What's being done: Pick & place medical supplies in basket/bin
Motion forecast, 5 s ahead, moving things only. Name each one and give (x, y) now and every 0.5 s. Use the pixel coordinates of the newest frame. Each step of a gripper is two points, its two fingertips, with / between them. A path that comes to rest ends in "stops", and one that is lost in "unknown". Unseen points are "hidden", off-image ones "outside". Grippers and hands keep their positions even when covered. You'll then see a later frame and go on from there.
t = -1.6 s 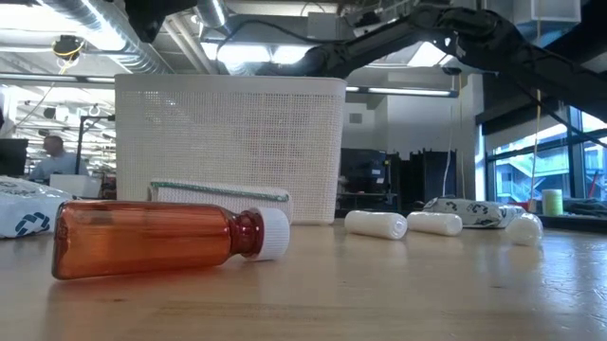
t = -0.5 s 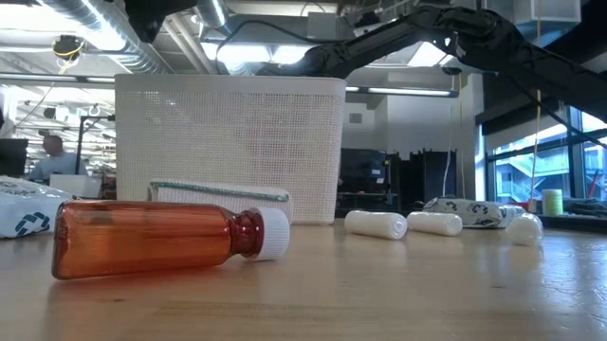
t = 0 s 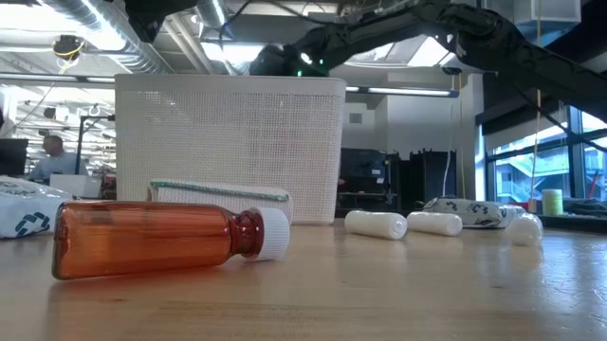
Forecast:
robot's right gripper: (246, 161)/(263, 166) (237, 113)/(253, 125) (246, 146)/(264, 154) (261, 184)/(279, 189) (256, 181)/(274, 187) stops

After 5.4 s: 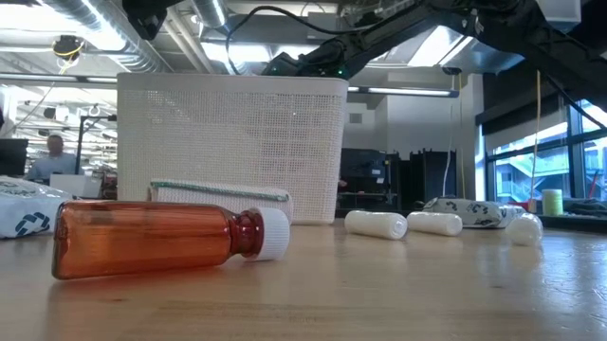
robot's right gripper: (256, 183)/(271, 186) (250, 179)/(275, 187) (238, 126)/(264, 140) (243, 39)/(262, 69) outside outside/(412, 20) outside/(391, 21) (329, 17)/(314, 85) (277, 76)/(284, 131) (279, 114)/(294, 149) (292, 147)/(276, 159)

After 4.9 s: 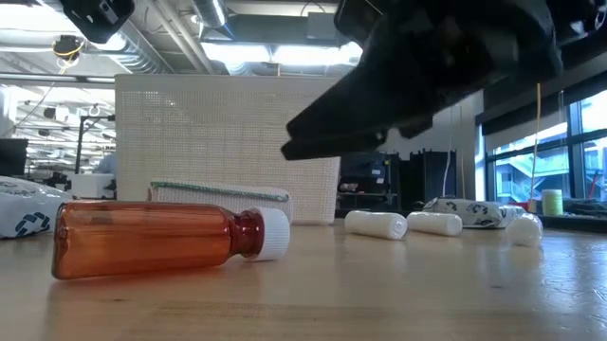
amber bottle with white cap: (169, 238) (169, 238) (165, 239) (164, 237) (164, 236) (195, 223) (273, 58) (282, 4) hidden hidden hidden
robot's left gripper: outside outside outside outside outside outside outside (107, 21)/outside (121, 86)/(76, 52) (149, 83)/(113, 59) (217, 10)/outside
robot's right gripper: (290, 134)/(283, 153) (283, 187)/(261, 181) (245, 264)/(224, 244) (259, 288)/(239, 270) (258, 297)/(245, 276) (256, 258)/(251, 255) (321, 31)/(319, 52) outside (297, 86)/(304, 91) (306, 125)/(312, 127) (309, 125)/(314, 127)

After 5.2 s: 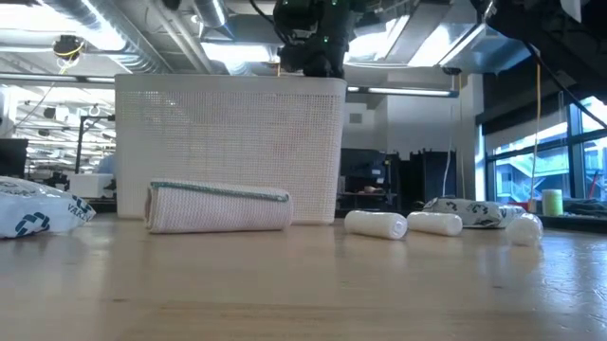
amber bottle with white cap: hidden hidden (260, 78) (246, 54) (239, 46) (238, 46) (243, 33) (246, 11) (240, 7) stops
robot's left gripper: outside (238, 14)/(239, 17) (243, 48)/(245, 58) (234, 54)/(236, 66) (236, 56)/(237, 65) (239, 59)/(240, 64) (243, 60)/(245, 62) (247, 32)/(249, 27) (255, 18)/(256, 11) (253, 16)/(254, 8) (232, 45)/(234, 38)
robot's right gripper: (308, 121)/(313, 123) (303, 100)/(311, 104) (269, 67)/(278, 76) (257, 45)/(265, 56) (251, 35)/(258, 48) (255, 36)/(260, 49) (261, 43)/(268, 59) outside outside outside outside

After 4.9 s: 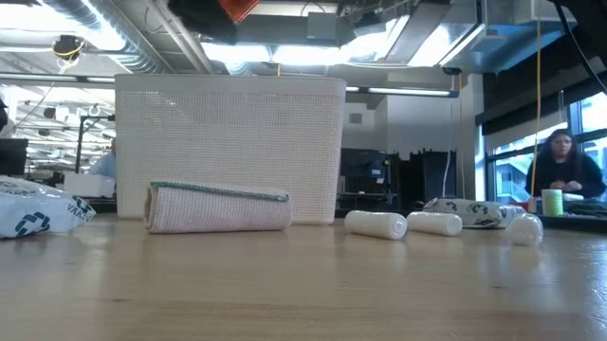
robot's left gripper: (235, 43)/(236, 35) (218, 1)/outside (215, 3)/outside (212, 13)/(215, 0) stops
robot's right gripper: outside (281, 26)/(286, 33) (280, 101)/(284, 104) (274, 114)/(277, 117) (268, 133)/(271, 137) (270, 140)/(275, 144) (274, 155)/(279, 159) (280, 174)/(285, 177) (281, 172)/(290, 178) (280, 162)/(295, 171) (287, 143)/(302, 152)

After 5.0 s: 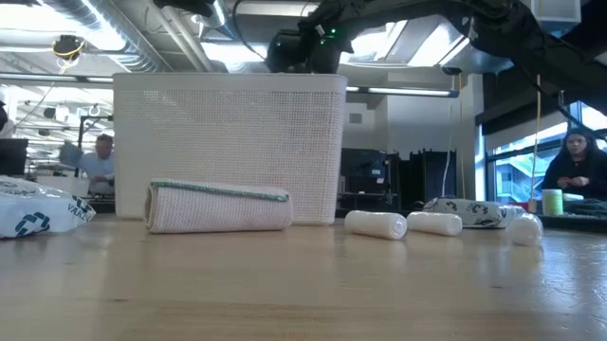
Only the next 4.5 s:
small white gauze roll: (434, 224) (434, 224) (434, 224) (434, 224) (435, 224) (421, 179) (381, 68) hidden hidden hidden
robot's left gripper: (211, 14)/(213, 3) (210, 15)/(212, 4) (207, 18)/(209, 7) (202, 22)/(203, 10) (202, 22)/(202, 10) (202, 22)/(202, 10) (201, 24)/(201, 12) (197, 27)/(197, 15) (193, 30)/(194, 18) (193, 30)/(194, 18)
robot's right gripper: (287, 143)/(302, 152) (276, 66)/(290, 82) (348, 23)/(366, 41) (419, 117)/(434, 119) (419, 206)/(437, 204) (440, 229)/(450, 229) (402, 63)/(402, 74) outside (251, 52)/(253, 54) (252, 131)/(254, 132)

